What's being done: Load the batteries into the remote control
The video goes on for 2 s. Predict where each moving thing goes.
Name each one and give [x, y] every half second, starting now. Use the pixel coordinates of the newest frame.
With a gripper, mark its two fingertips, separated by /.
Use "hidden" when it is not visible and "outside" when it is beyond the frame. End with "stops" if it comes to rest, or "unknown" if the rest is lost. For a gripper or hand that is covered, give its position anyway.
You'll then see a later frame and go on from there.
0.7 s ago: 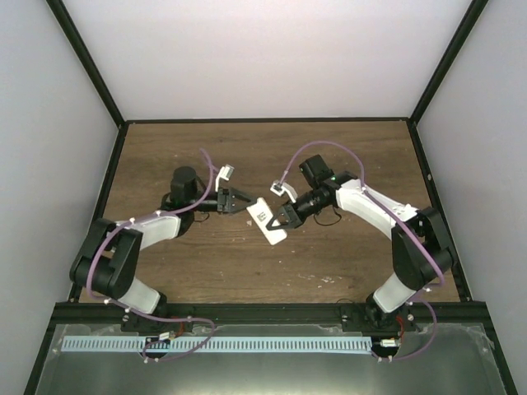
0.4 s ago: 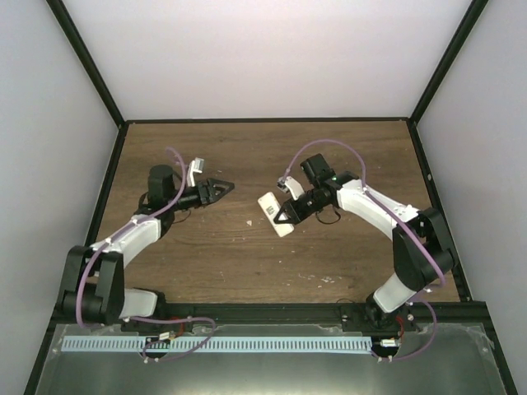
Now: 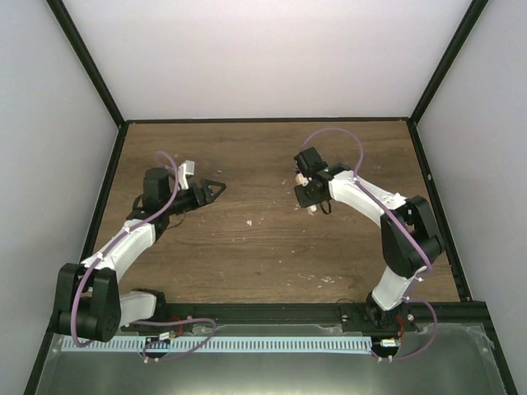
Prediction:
white remote control: [307, 194] [327, 197] stops
robot's left gripper: [214, 191]/[226, 186] [207, 191]/[221, 186] [205, 193]/[221, 188] [192, 174]/[213, 169] unknown
robot's right gripper: [307, 197]/[310, 196] [331, 198]/[334, 196] [320, 203]/[339, 192] [295, 181]/[326, 171] unknown

